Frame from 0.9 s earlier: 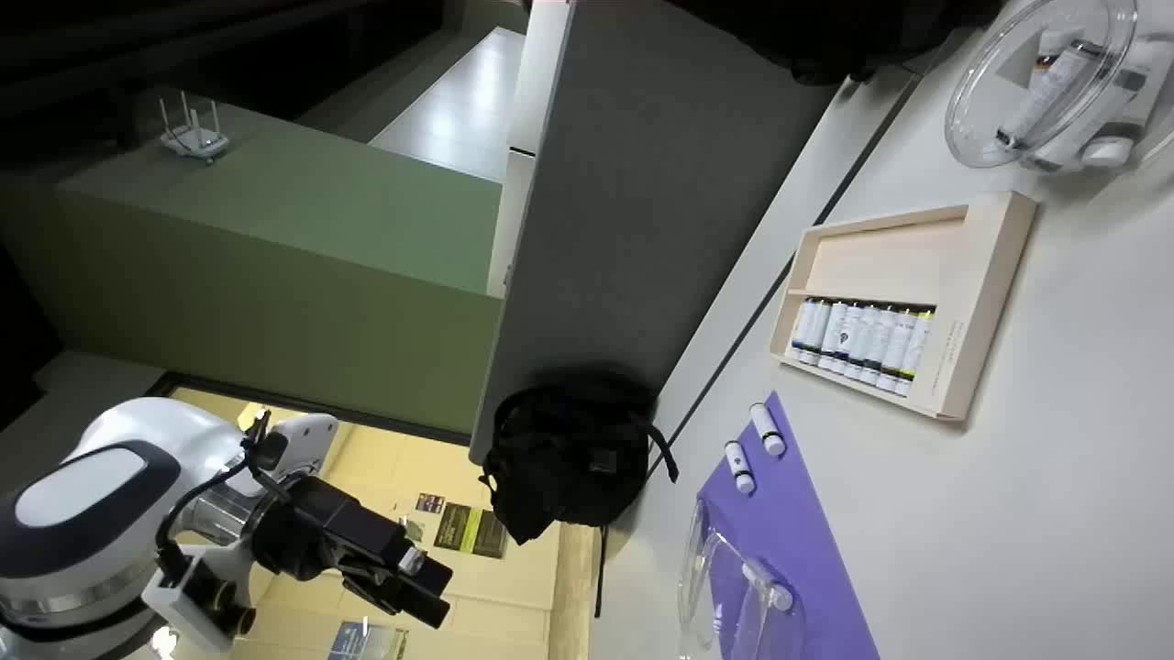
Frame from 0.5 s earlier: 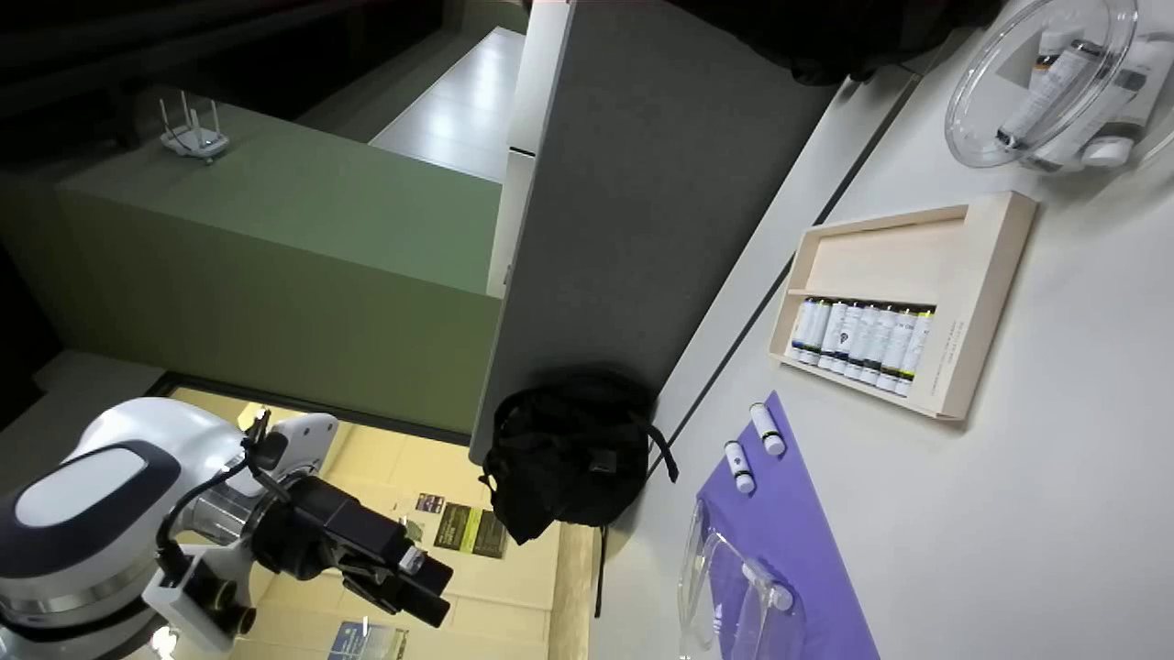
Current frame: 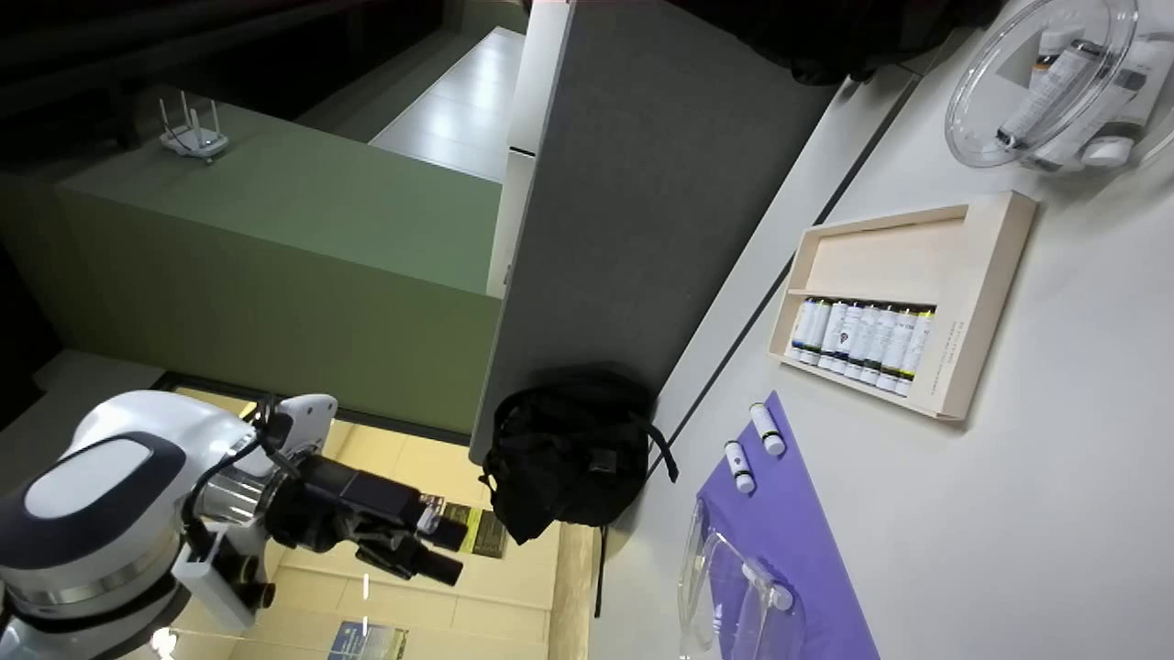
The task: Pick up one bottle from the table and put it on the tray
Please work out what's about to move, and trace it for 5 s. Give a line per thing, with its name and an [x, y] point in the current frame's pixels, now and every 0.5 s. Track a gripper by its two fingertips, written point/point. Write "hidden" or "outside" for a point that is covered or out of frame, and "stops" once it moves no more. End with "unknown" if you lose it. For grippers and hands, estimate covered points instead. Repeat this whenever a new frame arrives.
gripper: [463, 537]/[458, 572] [545, 366]/[536, 412] [593, 337]/[578, 382] [595, 348]/[580, 392] [599, 359]/[581, 407] [618, 362]/[600, 410] [610, 358]/[593, 407] [637, 379]/[615, 424] [683, 410]/[657, 453] [725, 430]/[696, 474] [743, 454]/[725, 480]

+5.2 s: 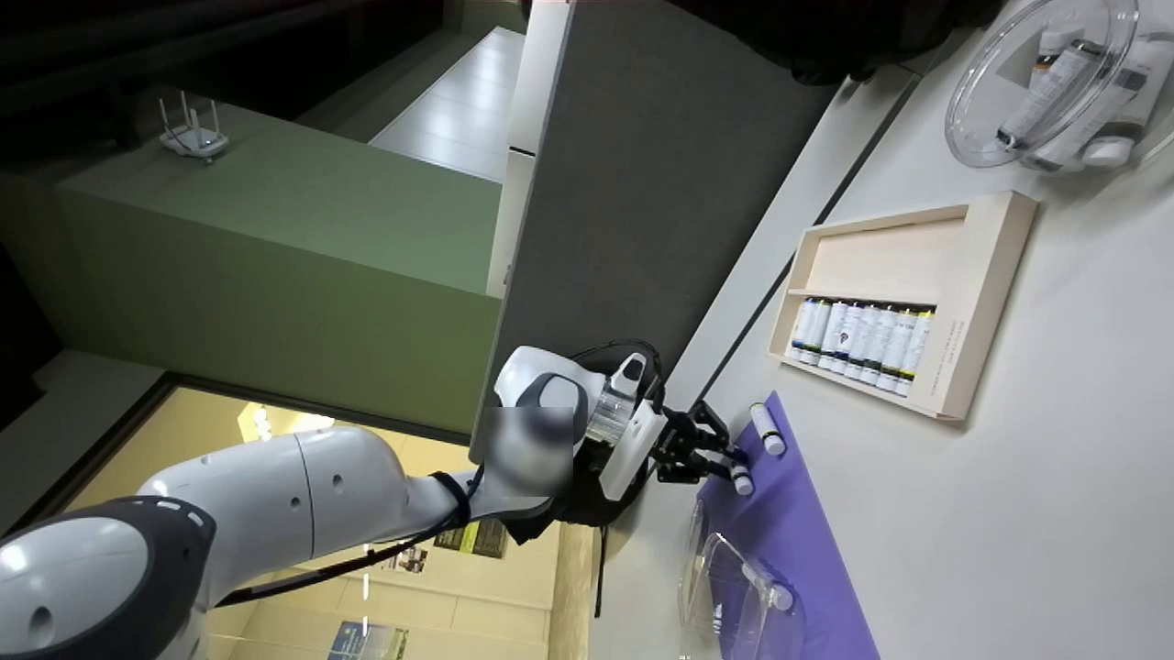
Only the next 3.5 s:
small white paint bottle: [739, 467] [715, 452] [714, 352] [736, 333] [737, 334] [743, 320] [759, 324] [776, 329]
gripper: [744, 458]/[732, 474] [719, 446]/[709, 458] [721, 345]/[711, 357] [742, 328]/[731, 339] [746, 331]/[732, 337] [752, 306]/[737, 308] [781, 314]/[765, 311] [791, 324]/[777, 320]

